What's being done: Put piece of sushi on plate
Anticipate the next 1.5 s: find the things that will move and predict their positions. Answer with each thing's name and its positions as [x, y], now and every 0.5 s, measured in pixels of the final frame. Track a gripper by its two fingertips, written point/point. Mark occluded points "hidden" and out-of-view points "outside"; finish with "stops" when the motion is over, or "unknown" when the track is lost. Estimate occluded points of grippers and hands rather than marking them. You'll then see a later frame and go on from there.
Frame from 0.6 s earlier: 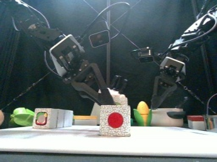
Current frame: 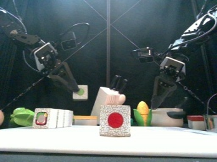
sushi piece with green center: [80, 93] [57, 93] [47, 110] hidden
left gripper: [79, 91]/[78, 93] [56, 92]/[55, 93] [45, 109]/[42, 110] [46, 115]/[39, 115]

